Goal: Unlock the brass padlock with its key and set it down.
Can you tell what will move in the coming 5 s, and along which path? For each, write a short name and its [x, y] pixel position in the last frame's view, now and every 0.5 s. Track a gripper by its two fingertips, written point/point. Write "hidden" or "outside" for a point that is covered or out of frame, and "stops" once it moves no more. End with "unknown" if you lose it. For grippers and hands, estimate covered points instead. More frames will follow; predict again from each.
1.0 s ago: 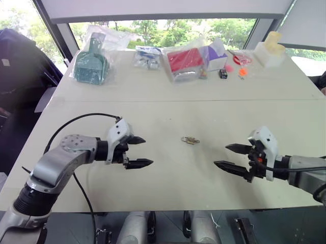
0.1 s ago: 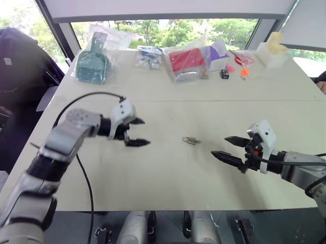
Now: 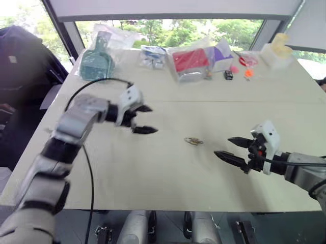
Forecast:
brass padlock: [193, 141] [193, 141] [193, 141] [192, 141] [186, 114] [185, 105] [188, 105] [188, 102] [187, 100] [188, 99] [192, 101]
small silver key: [201, 142] [201, 142] [201, 142] [201, 142] [195, 114] [195, 104] [197, 103] [197, 100] [196, 98] [197, 96] [201, 100]
left gripper: [153, 110]/[158, 131] [173, 121]/[174, 140] [192, 132]/[189, 150] [196, 137]/[195, 146] [189, 110]/[189, 119] [189, 100]/[189, 110] [192, 99]/[193, 110] [192, 96]/[193, 107] [191, 94]/[191, 104] [192, 93]/[192, 103] [197, 95]/[196, 105]
right gripper: [228, 139]/[214, 152] [229, 141]/[213, 152] [230, 143]/[211, 151] [226, 143]/[208, 151] [213, 115]/[199, 118] [205, 104]/[196, 104] [198, 101]/[197, 102] [197, 97]/[195, 98] [196, 94]/[194, 96] [197, 93]/[195, 94] [197, 96]/[195, 98]

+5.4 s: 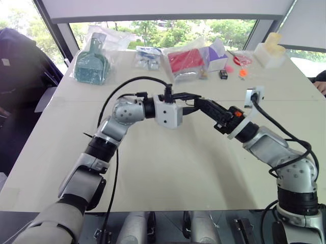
brass padlock: [195, 102] [194, 106] [194, 107] [193, 106] [192, 106] [195, 113] [205, 136] [206, 136] [208, 137] stops
small silver key: [205, 103] [205, 106] [205, 107] [203, 108] [202, 109] [205, 116] [213, 139] [215, 139] [217, 140] stops
left gripper: [201, 96]/[200, 107] [195, 92]/[195, 115] [186, 85]/[190, 112] [185, 80]/[190, 107] [184, 78]/[188, 106] [175, 93]/[182, 117] [170, 127]/[175, 150] [166, 127]/[172, 148] [161, 131]/[170, 149] [160, 129]/[170, 148] [160, 128]/[170, 146]
right gripper: [196, 99]/[194, 100] [195, 103]/[194, 104] [195, 104]/[194, 105] [194, 104]/[192, 105] [193, 105]/[191, 106] [196, 112]/[194, 113] [208, 135]/[206, 136] [226, 137]/[221, 139] [240, 134]/[227, 140] [243, 130]/[228, 138] [242, 131]/[227, 139]

